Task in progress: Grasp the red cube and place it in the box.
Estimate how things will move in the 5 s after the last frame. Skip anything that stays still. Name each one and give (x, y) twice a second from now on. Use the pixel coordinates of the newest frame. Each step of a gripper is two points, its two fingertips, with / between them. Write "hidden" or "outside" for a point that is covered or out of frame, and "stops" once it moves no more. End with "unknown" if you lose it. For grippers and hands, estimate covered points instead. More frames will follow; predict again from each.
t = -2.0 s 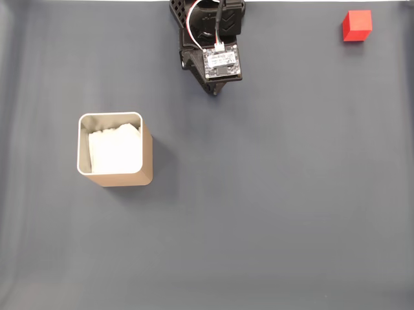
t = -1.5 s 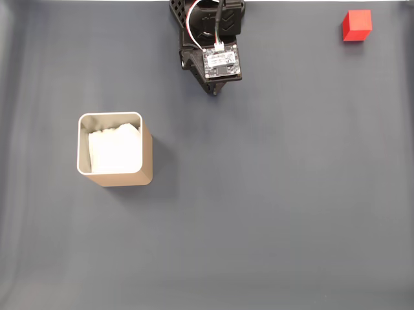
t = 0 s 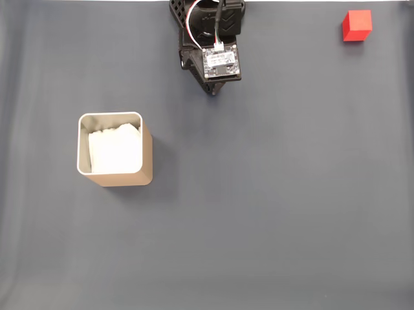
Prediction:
black gripper: (212, 95)/(215, 95) (206, 95)/(210, 96) (226, 94)/(231, 95) (246, 94)/(252, 94) (266, 89)/(272, 87) (286, 66)/(290, 58) (305, 43)/(307, 30) (324, 26)/(325, 5) (342, 30)/(343, 0) (349, 32)/(349, 0) (352, 40)/(353, 3)

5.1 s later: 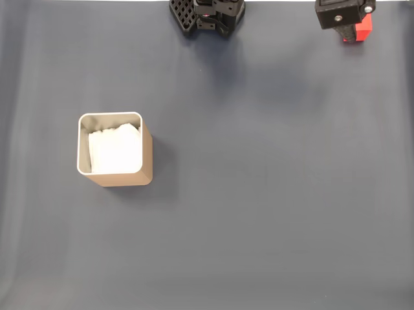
black gripper: (353, 42)/(354, 4) (351, 44)/(352, 6) (349, 46)/(350, 8) (352, 46)/(353, 8) (355, 45)/(355, 9) (358, 45)/(358, 9) (345, 43)/(347, 9) (343, 47)/(346, 11) (345, 52)/(348, 14) (348, 53)/(350, 18) (351, 52)/(352, 21)

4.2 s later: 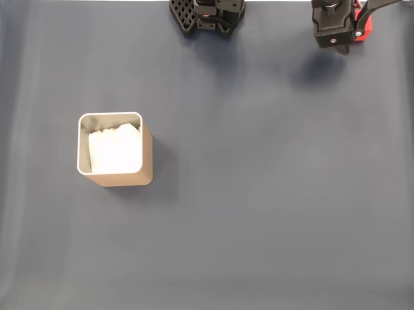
red cube: (357, 26) (356, 30) (356, 33) (356, 37) (360, 40) (354, 65) (327, 108) (244, 153) (196, 154) (154, 145) (134, 141)
black gripper: (345, 54)/(348, 15) (349, 53)/(351, 19) (353, 52)/(354, 23) (356, 52)/(357, 26) (359, 55)/(361, 29) (347, 82)/(359, 55) (313, 124)/(340, 100) (228, 162)/(262, 157) (179, 160)/(217, 163) (137, 149)/(173, 160) (118, 143)/(152, 158)

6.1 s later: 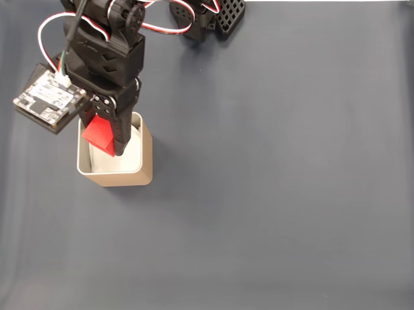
red cube: (102, 135) (101, 133) (101, 137) (118, 149) stops
black gripper: (89, 132)/(119, 154) (88, 129)/(118, 152) (83, 127)/(118, 156) (84, 127)/(135, 163) (83, 127)/(118, 156) (103, 127)/(123, 147) (154, 128)/(164, 136) (180, 118)/(186, 121) (194, 110)/(199, 112) (202, 106)/(207, 107) (206, 103)/(210, 105)

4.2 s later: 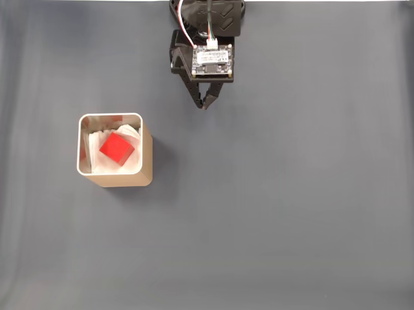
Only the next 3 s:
black gripper: (200, 107)/(205, 108) (204, 105)/(208, 106) (206, 102)/(210, 103) (208, 98)/(212, 98) (208, 94)/(212, 95) stops

